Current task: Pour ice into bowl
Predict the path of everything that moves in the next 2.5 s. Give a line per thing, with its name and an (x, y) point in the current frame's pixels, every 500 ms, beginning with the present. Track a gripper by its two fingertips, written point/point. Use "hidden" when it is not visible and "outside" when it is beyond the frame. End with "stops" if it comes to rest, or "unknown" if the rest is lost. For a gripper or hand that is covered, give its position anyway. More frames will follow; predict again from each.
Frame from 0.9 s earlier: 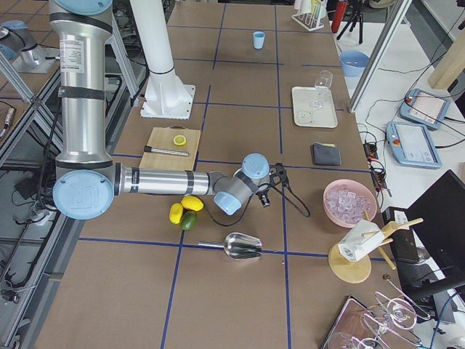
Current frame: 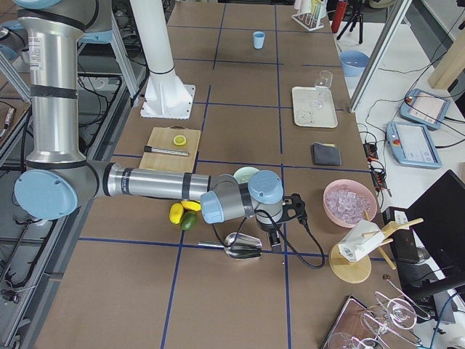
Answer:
robot's right gripper: (268, 222)/(275, 247) (250, 228)/(249, 255) (249, 228)/(249, 255) stops

